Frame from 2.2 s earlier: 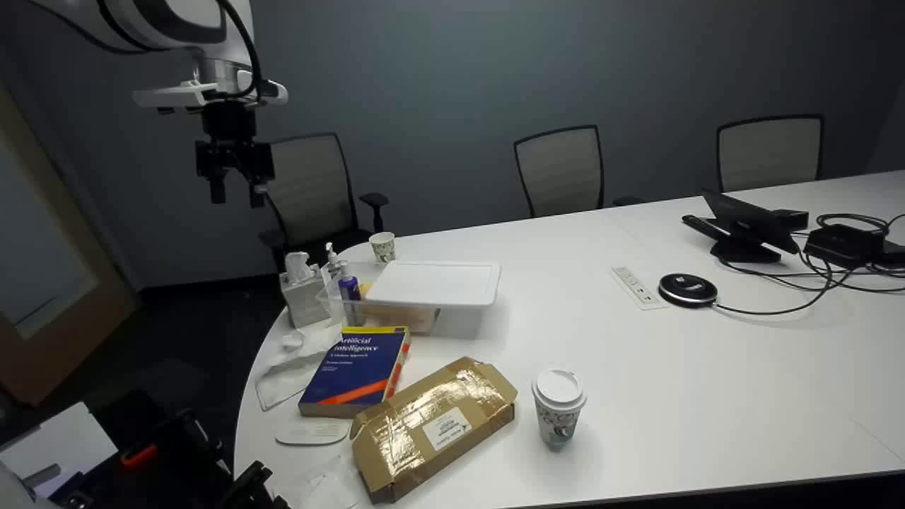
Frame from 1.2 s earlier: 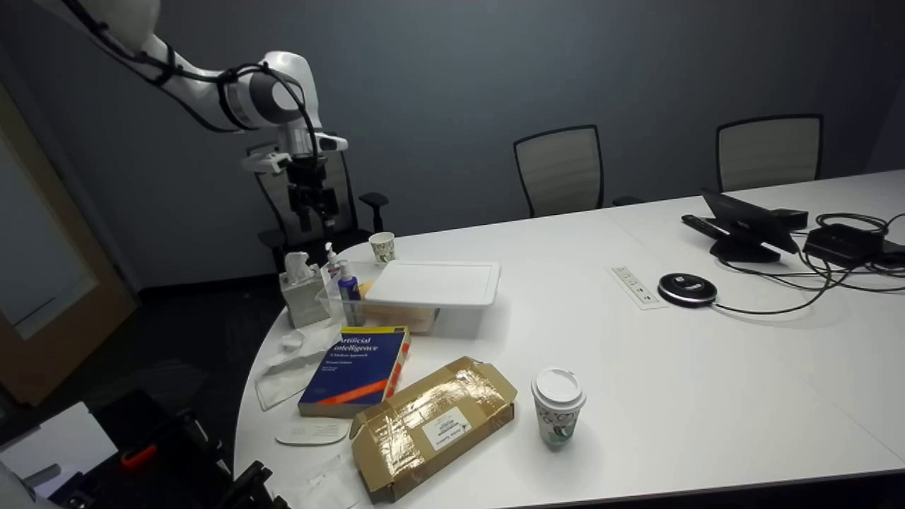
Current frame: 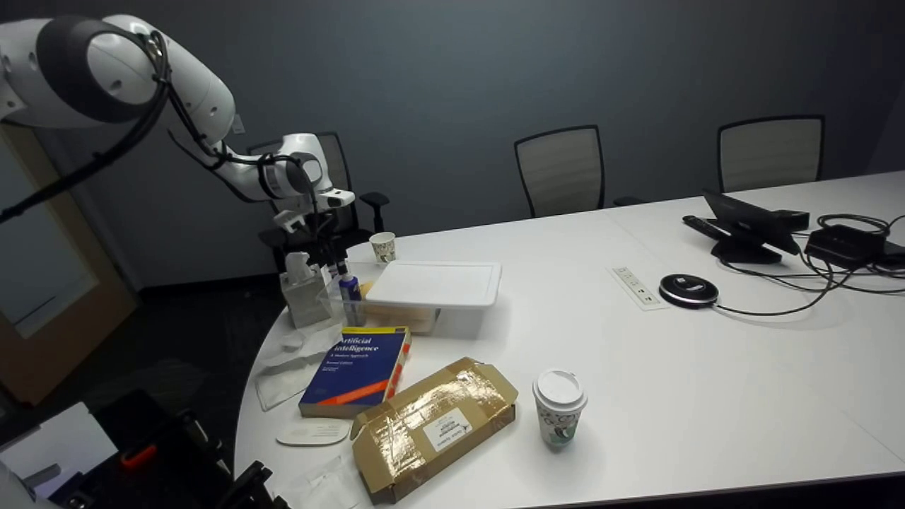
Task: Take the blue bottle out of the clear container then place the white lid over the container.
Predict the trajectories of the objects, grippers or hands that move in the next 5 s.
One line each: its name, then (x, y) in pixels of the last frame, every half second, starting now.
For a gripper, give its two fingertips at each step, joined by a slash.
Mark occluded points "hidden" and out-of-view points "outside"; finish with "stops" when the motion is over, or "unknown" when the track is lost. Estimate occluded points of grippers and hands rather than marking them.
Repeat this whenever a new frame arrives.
blue bottle: (351, 297) (351, 297) (351, 297) (353, 292) (357, 280) (365, 274) (373, 268) (384, 282) (399, 318) (425, 347) (456, 361)
small clear bottle cap: (344, 267) (344, 267) (344, 267) (346, 262) (351, 249) (359, 241) (366, 232) (377, 245) (391, 283) (434, 322) (514, 347)
gripper: (344, 272)/(332, 264) (354, 276)/(343, 269) (351, 278)/(346, 274) (352, 277)/(349, 274) (357, 261)/(354, 257) (368, 226)/(365, 222) (374, 216)/(372, 212) (376, 266)/(379, 261) (387, 307)/(392, 300) (408, 321)/(412, 313) (411, 318)/(420, 301)

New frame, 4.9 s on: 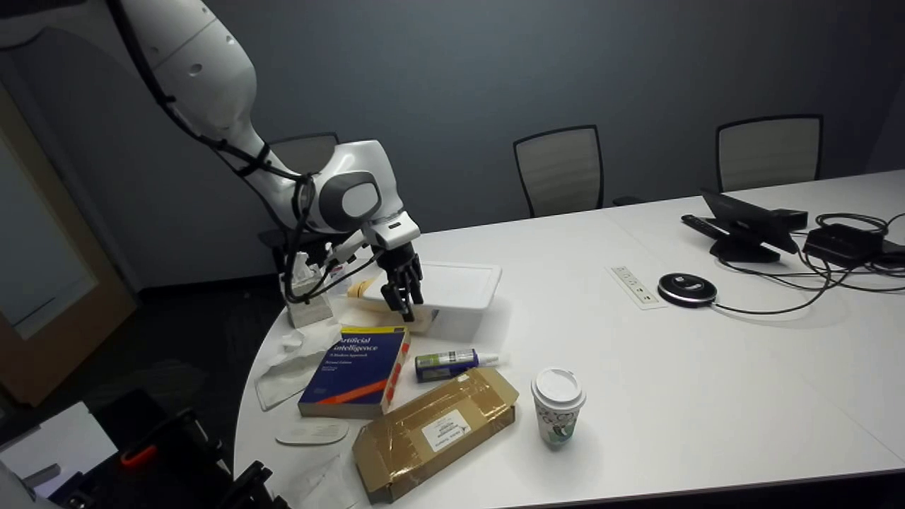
blue bottle: (457, 363) (453, 342) (450, 331) stops
white rectangular lid: (433, 286) (433, 286) (433, 286) (433, 286) (433, 286) (430, 286) (424, 286) (414, 284) (399, 278) (392, 278) (389, 279)
small clear bottle cap: (501, 359) (601, 265) (611, 255) stops
gripper: (411, 320)/(419, 304) (404, 289)/(412, 267) (388, 258)/(380, 241) (391, 272)/(372, 260) (385, 278)/(358, 271) (381, 285)/(353, 279) (375, 282)/(347, 274) (365, 279)/(337, 270) (353, 279)/(326, 269) (346, 277)/(318, 266) (336, 273)/(308, 262)

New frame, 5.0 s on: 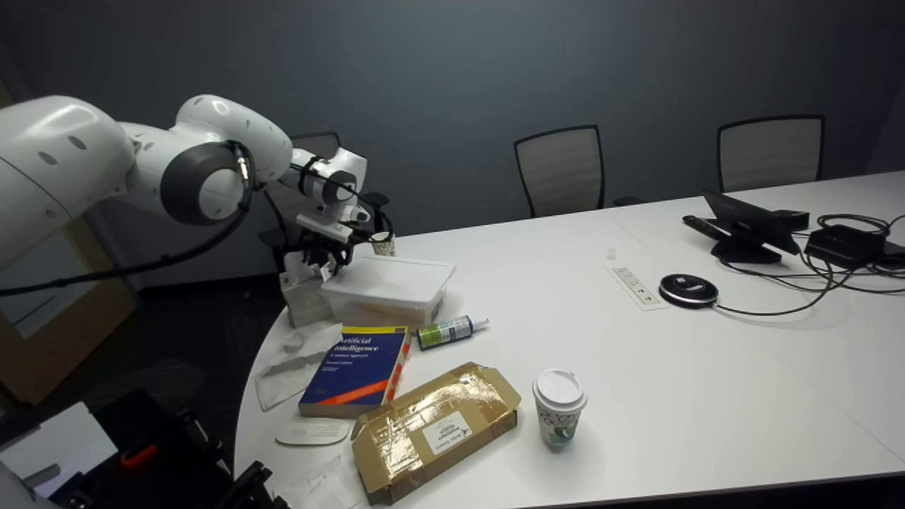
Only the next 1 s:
gripper: (336, 273)/(308, 262) (333, 272)/(305, 261) (357, 245)/(331, 237)

